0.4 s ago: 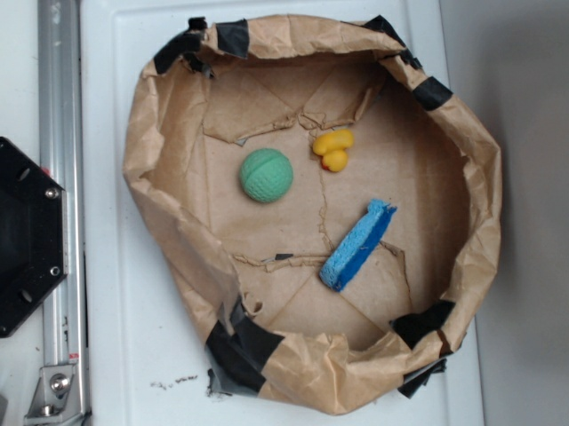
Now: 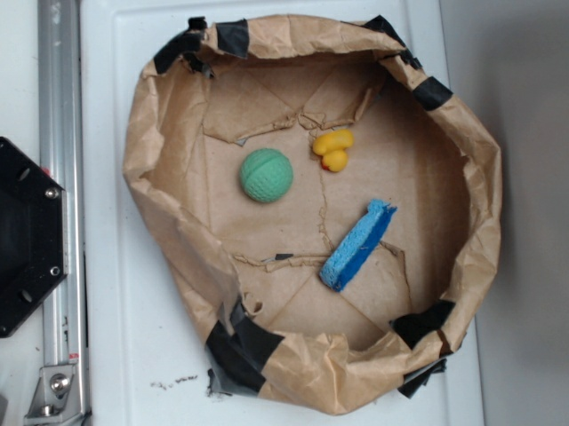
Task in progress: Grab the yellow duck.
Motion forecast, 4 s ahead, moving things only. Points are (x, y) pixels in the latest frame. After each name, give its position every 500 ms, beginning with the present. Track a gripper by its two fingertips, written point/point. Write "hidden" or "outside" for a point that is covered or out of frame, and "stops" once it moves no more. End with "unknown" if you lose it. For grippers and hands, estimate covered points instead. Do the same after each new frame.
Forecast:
yellow rubber duck: (333, 149) hidden hidden hidden hidden (341, 138) (342, 138) (329, 137) (291, 145)
green ball: (266, 175) hidden hidden hidden (266, 175) (288, 166) (296, 161) (287, 159) (242, 164)
black robot gripper: outside outside outside (293, 228)/(298, 126) (292, 205)/(295, 102) (331, 165)/(332, 111) (344, 155)/(345, 120) (331, 154)/(333, 119) (295, 164)/(295, 123)

